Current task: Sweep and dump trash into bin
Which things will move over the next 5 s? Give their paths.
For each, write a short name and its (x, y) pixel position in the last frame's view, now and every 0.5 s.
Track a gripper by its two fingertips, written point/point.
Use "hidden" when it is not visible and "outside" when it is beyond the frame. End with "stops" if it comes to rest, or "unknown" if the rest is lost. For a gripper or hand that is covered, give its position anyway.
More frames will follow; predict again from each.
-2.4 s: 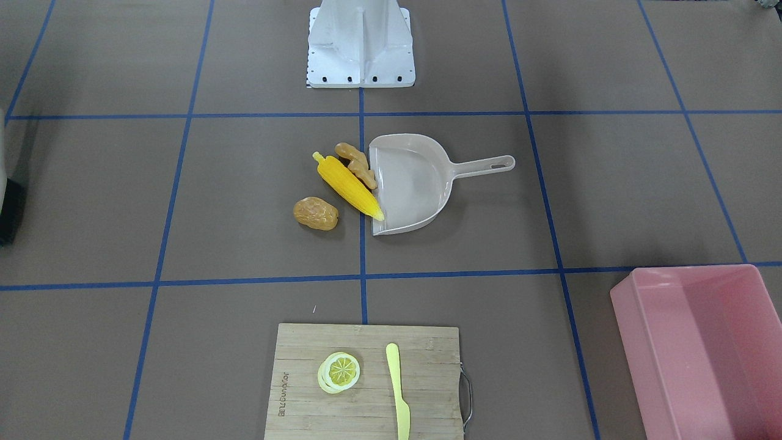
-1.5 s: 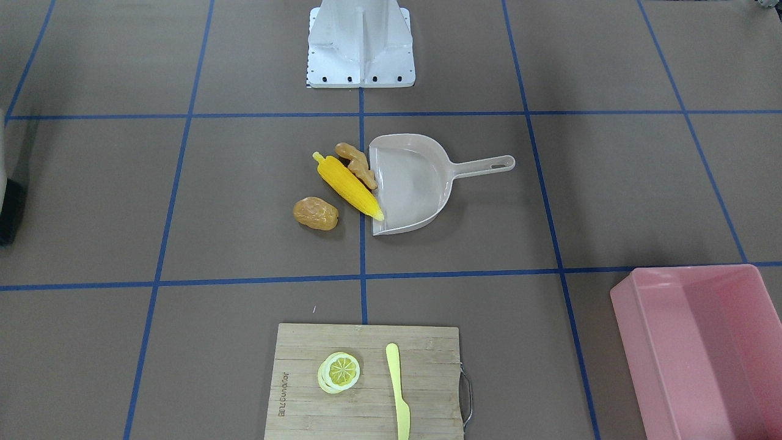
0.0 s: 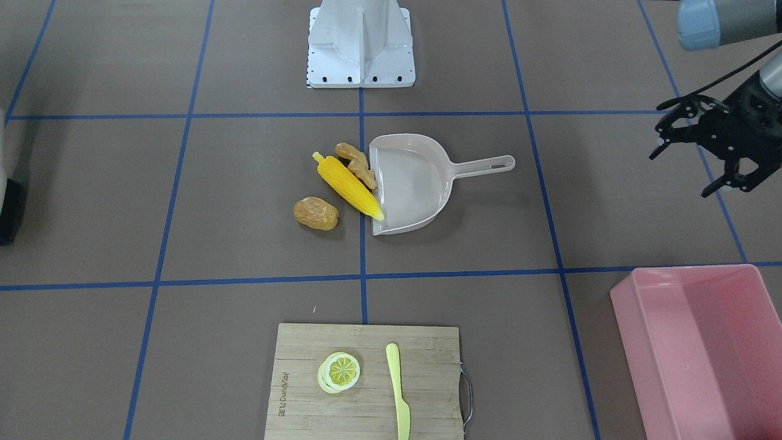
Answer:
white brush with black bristles: (4, 193) (4, 193) (4, 193) (4, 193) (4, 193) (5, 192) (10, 190) (16, 188) (78, 200) (146, 208) (199, 200)
robot's left gripper: (705, 192)/(657, 158) (640, 189)/(598, 149) (580, 176)/(546, 134) (532, 170)/(506, 128) (512, 182)/(497, 140) (503, 192)/(493, 152) (465, 182)/(459, 143) (462, 179)/(456, 140) (469, 191)/(461, 153) (463, 191)/(455, 154) (456, 185)/(447, 149)
robot's right gripper: outside outside outside (2, 127)/outside (18, 130)/outside (25, 134)/outside (22, 135)/(9, 136) (30, 134)/(17, 136) (78, 150)/(66, 152) (147, 157)/(134, 160) (205, 144)/(192, 147)

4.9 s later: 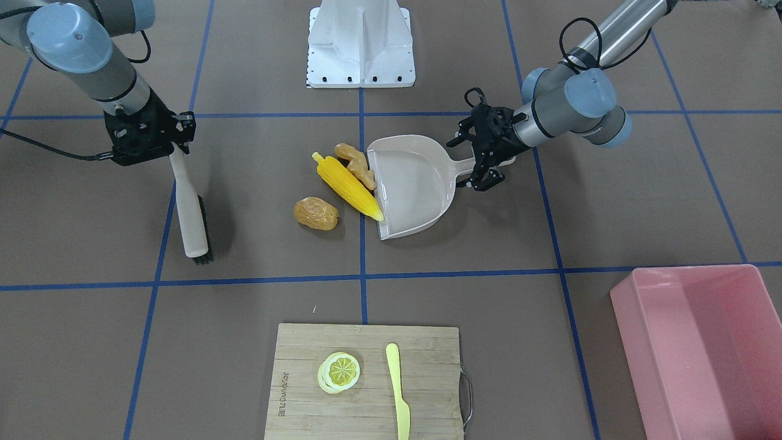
white brush with black bristles: (191, 204) (224, 188) (258, 172) (286, 164) (311, 157) (325, 155) (340, 154) (341, 156) (327, 171) (299, 213) (325, 203)
yellow corn cob: (347, 186) (347, 186) (347, 186) (348, 186) (350, 187) (358, 189) (366, 191) (367, 191) stops
brown potato: (315, 214) (315, 214) (315, 214) (325, 213) (338, 213) (342, 219) (346, 224) (348, 226) (348, 226) (350, 225) (371, 218)
tan ginger root: (356, 165) (356, 165) (356, 165) (356, 165) (356, 165) (364, 163) (371, 161) stops
robot's right gripper: (186, 151)/(173, 154) (237, 127)/(225, 129) (262, 116)/(250, 118) (289, 113)/(278, 115) (312, 107)/(300, 109) (334, 103)/(323, 105) (340, 104)/(329, 106) (353, 106)/(342, 108) (321, 112)/(309, 114) (289, 159)/(277, 162) (310, 157)/(299, 161)

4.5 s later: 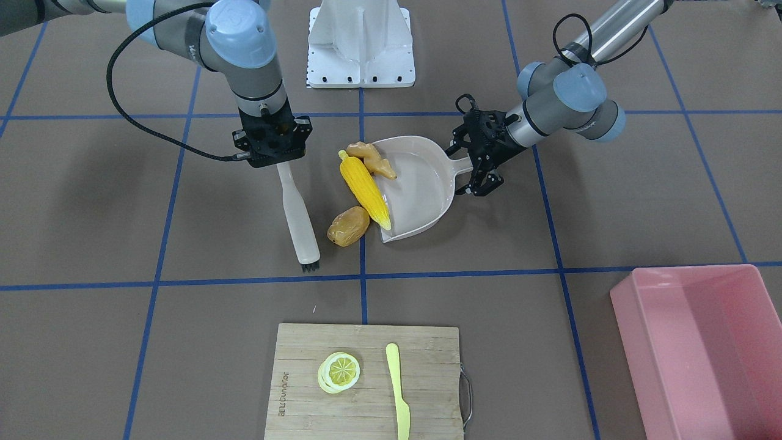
white brush with black bristles: (297, 214) (322, 204) (348, 193) (346, 188) (316, 188) (286, 187) (276, 172) (292, 140) (317, 139) (334, 140) (337, 146)
yellow corn cob: (365, 189) (369, 186) (372, 182) (374, 179) (373, 179) (373, 179) (373, 178) (373, 178) (376, 178) (380, 179) (388, 182)
brown potato: (348, 226) (369, 219) (390, 211) (401, 208) stops
robot's right gripper: (288, 157)/(275, 160) (309, 158)/(297, 162) (326, 151)/(314, 155) (345, 140)/(334, 144) (342, 141)/(331, 146) (298, 146)/(285, 149) (278, 110)/(265, 110) (301, 85)/(289, 84) (321, 79)/(309, 80) (345, 84)/(334, 85) (363, 88)/(352, 89)

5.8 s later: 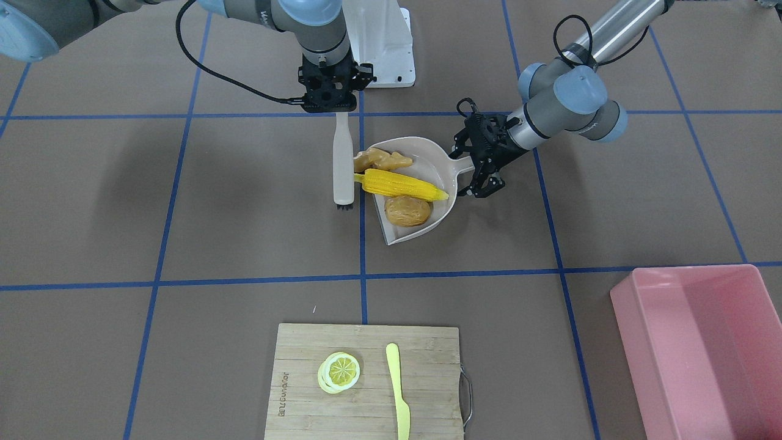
white dustpan: (423, 185) (422, 187) (422, 188) (425, 186) (431, 183) (437, 181) (477, 213) (524, 240) (572, 266) (613, 279) (640, 271)
white brush with black bristles: (343, 156) (335, 143) (345, 139) (330, 147) (277, 160) (224, 172) (130, 183) (85, 187) (47, 190) (22, 191) (20, 190)
yellow corn cob: (401, 186) (396, 184) (393, 189) (396, 189) (405, 179) (413, 170) (447, 199) (499, 238) (553, 278) (599, 304) (634, 307)
brown potato: (408, 210) (406, 212) (409, 215) (419, 215) (433, 212) (447, 209) (495, 235) (546, 255) (597, 274) (629, 286) hidden
tan ginger root: (384, 160) (378, 160) (388, 161) (403, 161) (411, 158) (420, 155) (454, 186) (491, 220) (529, 256) (569, 285) (613, 305)
robot's left gripper: (459, 195)/(447, 163) (453, 190)/(446, 170) (451, 186)/(446, 174) (448, 183)/(444, 170) (446, 173)/(442, 160) (476, 181)/(470, 168) (517, 204)/(507, 191) (551, 228)/(536, 216) (581, 242)/(563, 234) (587, 233)/(573, 229) (601, 217)/(596, 215)
robot's right gripper: (351, 98)/(339, 98) (329, 87)/(318, 88) (347, 85)/(336, 85) (353, 88)/(341, 89) (306, 95)/(294, 95) (237, 112)/(224, 111) (142, 124)/(128, 124) (64, 130)/(50, 131) (40, 140)/(27, 141) stops

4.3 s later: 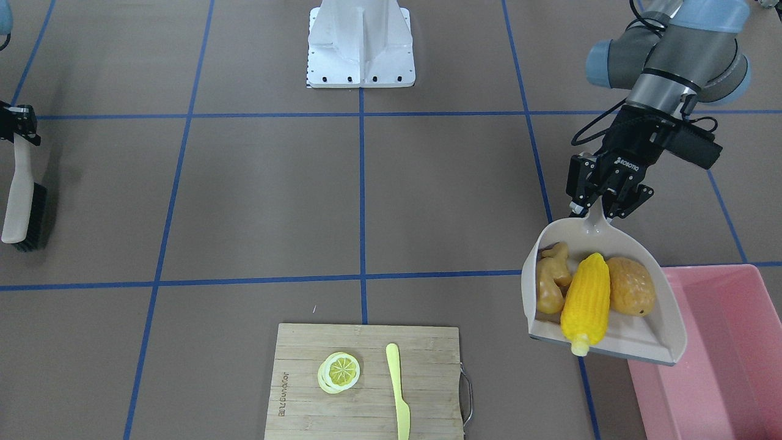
white dustpan: (602, 282) (630, 274) (657, 266) (685, 257) (688, 258) (689, 260) (697, 270) (696, 273) (675, 263) (606, 246) (534, 223)
yellow corn cob: (586, 303) (621, 306) (655, 309) (690, 311) (695, 331) (698, 351) (697, 354) stops
brown potato: (629, 286) hidden hidden hidden hidden hidden hidden (670, 303) hidden hidden (656, 307)
tan ginger root: (552, 277) (596, 297) (640, 317) (684, 337) (712, 368) (739, 399) stops
robot's left gripper: (588, 238)/(572, 232) (592, 224)/(583, 221) (629, 209)/(627, 208) (649, 205)/(654, 207) (650, 205)/(656, 208) (648, 207)/(658, 211) (656, 210)/(667, 215) (659, 221)/(666, 225) (650, 215)/(646, 213) (613, 209)/(598, 198) (580, 208)/(565, 194)
robot's right gripper: (40, 140)/(28, 141) (37, 140)/(25, 142) (35, 140)/(19, 142) (21, 138)/outside outside outside outside stops

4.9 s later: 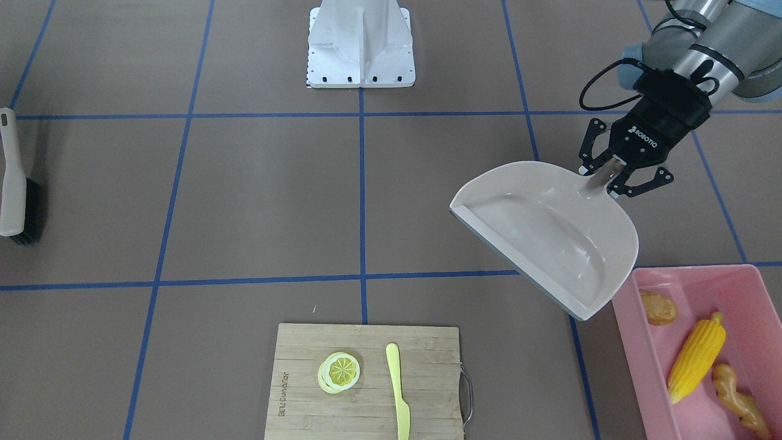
white dustpan: (552, 232) (482, 195) (449, 176) (439, 169) (431, 167) (428, 174) (428, 180) (431, 183) stops
robot's left gripper: (590, 208)/(574, 195) (527, 198)/(518, 185) (472, 168)/(470, 157) (471, 169)/(471, 157) (470, 172)/(469, 159) (468, 179)/(465, 165) (465, 182)/(463, 169) (471, 185)/(469, 171) (474, 189)/(473, 173) (493, 200)/(487, 165) (563, 221)/(542, 182)

